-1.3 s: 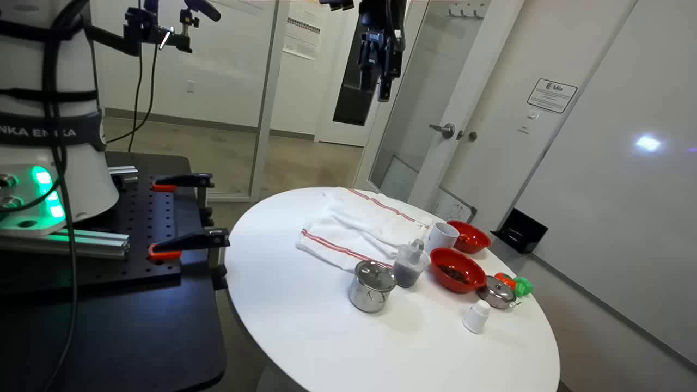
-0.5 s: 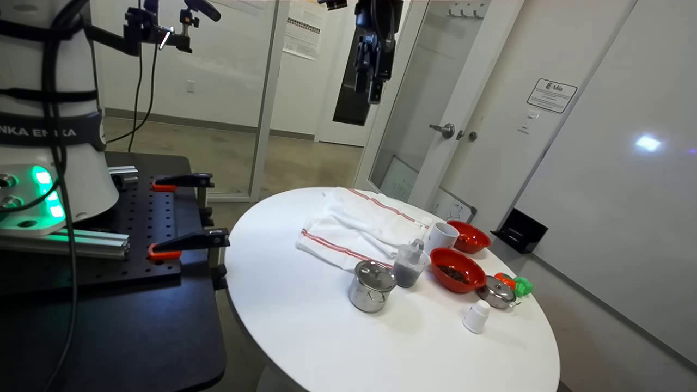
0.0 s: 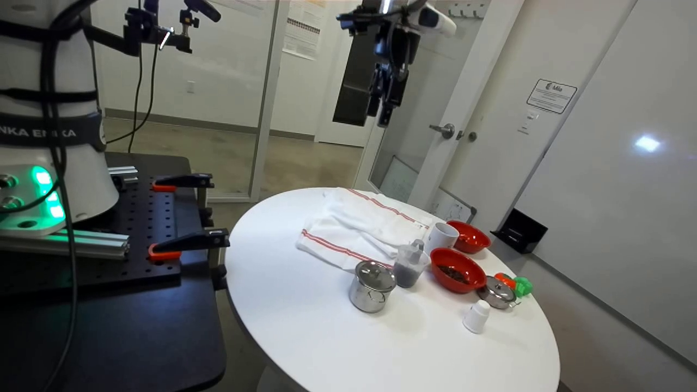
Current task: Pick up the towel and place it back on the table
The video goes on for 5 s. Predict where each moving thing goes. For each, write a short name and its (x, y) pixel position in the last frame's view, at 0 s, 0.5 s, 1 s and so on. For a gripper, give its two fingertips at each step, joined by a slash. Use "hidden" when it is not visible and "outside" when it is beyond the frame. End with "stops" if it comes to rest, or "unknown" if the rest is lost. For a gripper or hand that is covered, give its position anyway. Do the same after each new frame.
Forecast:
gripper: (384, 126)/(373, 116) (392, 160)/(378, 149) (387, 171)/(376, 162) (386, 177)/(379, 171) (384, 181)/(384, 175) (373, 197)/(377, 191) (360, 213)/(363, 207) (363, 221)/(366, 216) (365, 227)/(366, 225) (371, 211)/(371, 211) (381, 180)/(381, 180)

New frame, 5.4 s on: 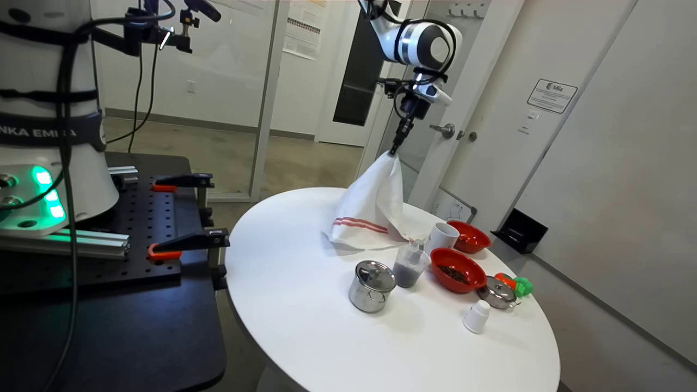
white towel with red stripes: (372, 209) (379, 188) (388, 164) (393, 154) (393, 154) (397, 164) (397, 189) (390, 210) (388, 213) (386, 215) (385, 219)
gripper: (392, 157)/(392, 157) (407, 127)/(407, 127) (417, 103)/(417, 103) (424, 93)/(424, 93) (424, 94)/(424, 94) (426, 103)/(426, 103) (425, 132)/(426, 132) (410, 162)/(411, 162) (405, 175)/(405, 175) (401, 183)/(401, 183) (392, 203)/(392, 203)

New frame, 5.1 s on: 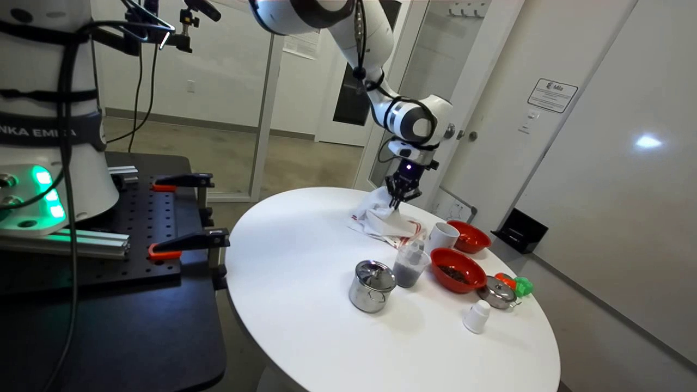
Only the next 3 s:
white towel with red stripes: (384, 220) (381, 221) (378, 221) (375, 217) (372, 213) stops
gripper: (392, 209)/(393, 209) (391, 228)/(391, 228) (367, 218)/(375, 225) (363, 207)/(381, 220) (370, 196)/(391, 206) (377, 186)/(400, 195) (377, 185)/(400, 194)

